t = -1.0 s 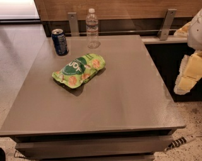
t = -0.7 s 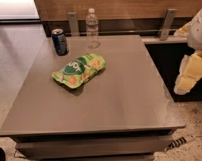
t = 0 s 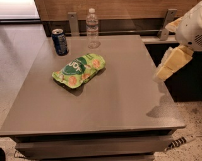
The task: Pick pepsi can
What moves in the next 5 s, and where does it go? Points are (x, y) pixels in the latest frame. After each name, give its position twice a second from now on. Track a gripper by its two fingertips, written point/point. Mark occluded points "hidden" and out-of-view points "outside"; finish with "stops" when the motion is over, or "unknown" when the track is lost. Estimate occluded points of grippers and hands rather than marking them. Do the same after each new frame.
robot gripper: (156, 79)/(166, 27) (131, 67)/(150, 22) (108, 62)/(135, 23) (99, 60)/(128, 23) (92, 58)/(122, 23) (85, 56)/(113, 23) (71, 53)/(98, 23) (60, 53)/(85, 27) (53, 52)/(77, 28) (50, 51)/(73, 29) (50, 51)/(72, 30)

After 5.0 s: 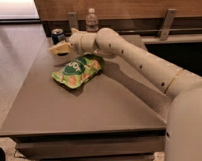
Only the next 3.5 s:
blue Pepsi can: (60, 42) (60, 42) (60, 42) (55, 44) (53, 45) (52, 43) (51, 38) (50, 32)
robot gripper: (50, 51)/(72, 30) (47, 50)/(69, 30) (45, 50)/(62, 31) (46, 45)/(56, 35) (45, 45)/(53, 36) (44, 44)/(52, 35) (42, 38)/(51, 28) (41, 33)/(50, 22)

